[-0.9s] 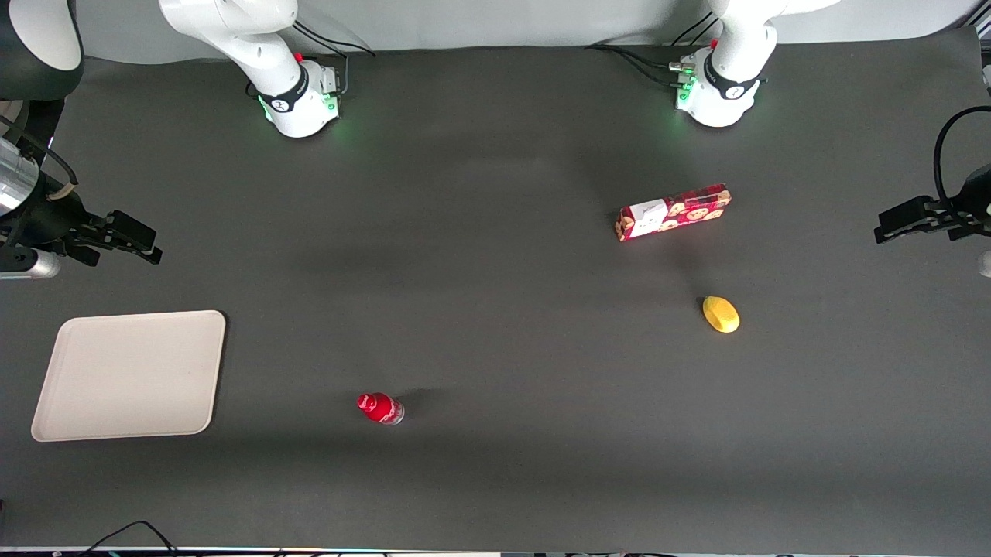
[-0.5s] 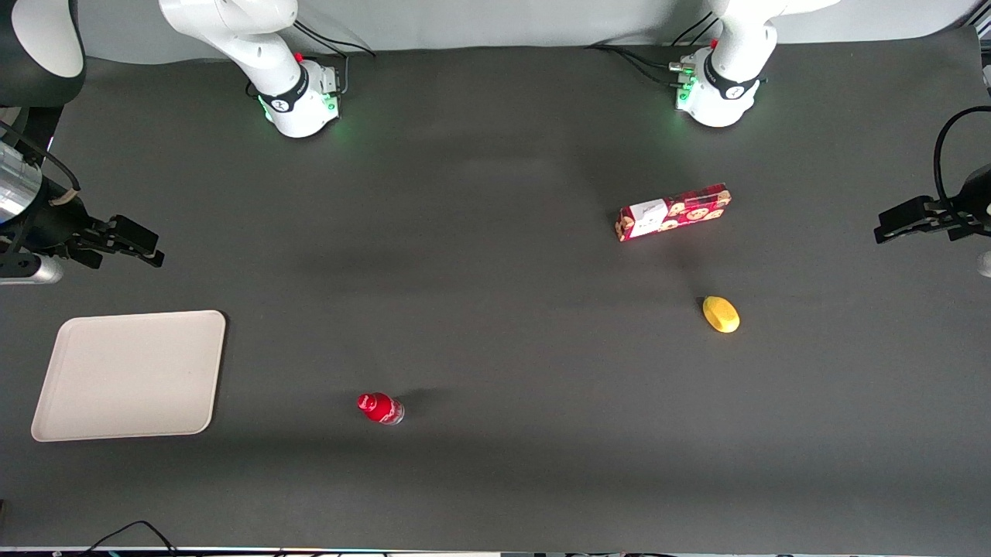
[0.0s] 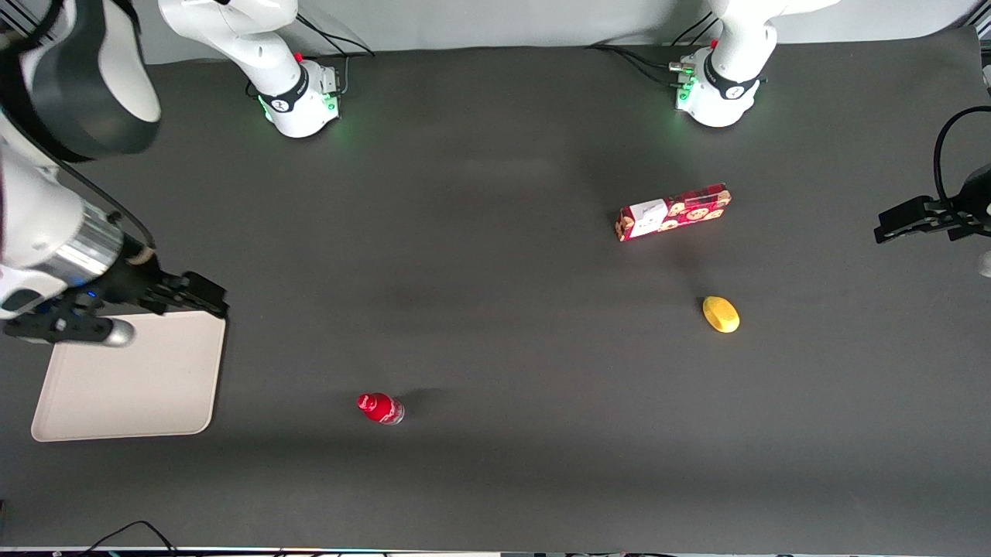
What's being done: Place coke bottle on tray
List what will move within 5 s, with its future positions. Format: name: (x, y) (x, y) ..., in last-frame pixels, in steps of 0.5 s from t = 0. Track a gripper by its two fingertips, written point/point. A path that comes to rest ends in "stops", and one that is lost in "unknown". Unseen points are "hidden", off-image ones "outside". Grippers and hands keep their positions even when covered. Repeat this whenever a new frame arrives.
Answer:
red coke bottle: (381, 408) (381, 408) (381, 408) (381, 408) (381, 408) (381, 408) (381, 408) (368, 405) (279, 391) (135, 381) (15, 354)
gripper: (172, 311)/(227, 316) (278, 377)/(334, 374) (333, 404)/(385, 399) (346, 411)/(395, 407) (344, 406)/(393, 402) (351, 404)/(393, 401) (364, 404)/(383, 403) (359, 398)/(378, 398) (259, 386)/(282, 390) (103, 372)/(126, 378) outside

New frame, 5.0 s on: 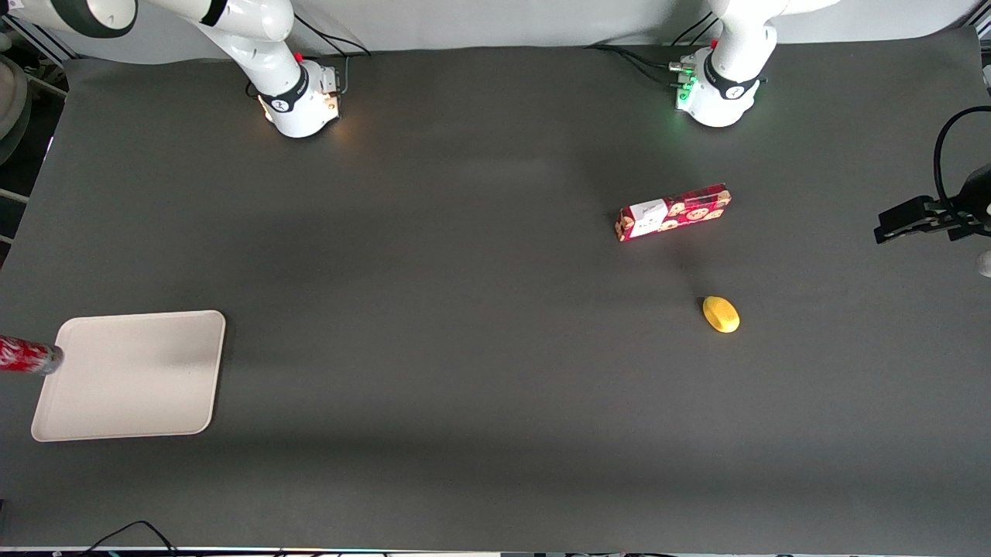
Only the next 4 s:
red coke bottle: (15, 354) (17, 351) (30, 356) (44, 362) stops
gripper: outside outside outside/(2, 347) (6, 352)/(25, 349) outside/(26, 351) outside/(1, 369) outside/(13, 386) (48, 320)/(112, 320) (109, 286)/(165, 286)

